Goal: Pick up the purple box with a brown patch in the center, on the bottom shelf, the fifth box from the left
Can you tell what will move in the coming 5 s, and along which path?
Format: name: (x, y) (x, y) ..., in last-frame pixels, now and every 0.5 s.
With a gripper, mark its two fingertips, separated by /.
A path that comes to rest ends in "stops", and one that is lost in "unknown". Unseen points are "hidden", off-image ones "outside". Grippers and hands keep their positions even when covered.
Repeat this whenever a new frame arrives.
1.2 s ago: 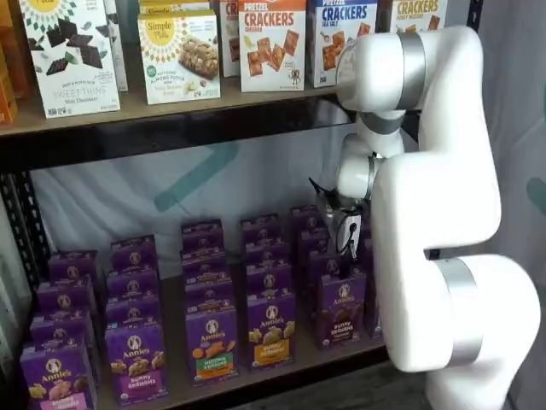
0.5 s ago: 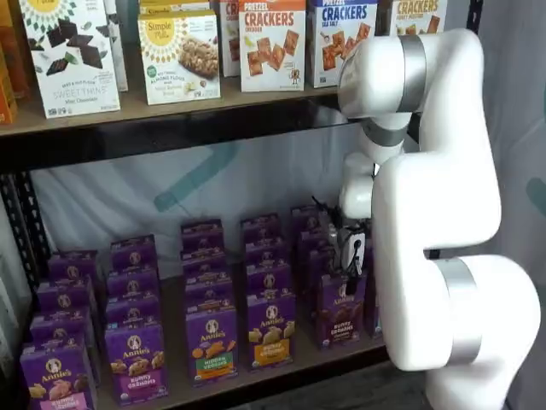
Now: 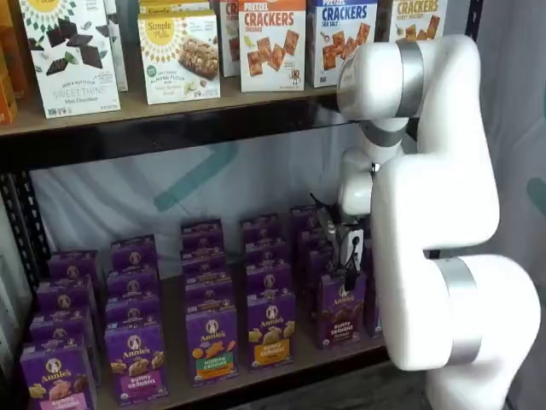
purple chocolate Bunny Grahams box: (341, 310) (341, 310) (341, 310) (341, 310) (341, 310) (340, 309) (340, 310) (339, 311) (339, 319) (336, 330) (333, 336)
gripper: (350, 291)/(341, 277) (349, 296)/(341, 281) (349, 299)/(342, 285) (348, 299)/(343, 288) (347, 298)/(342, 288) (346, 297)/(341, 288) (345, 297)/(340, 288) (345, 298)/(340, 289) (344, 304)/(340, 295) (341, 313)/(337, 304) (339, 319)/(335, 309)

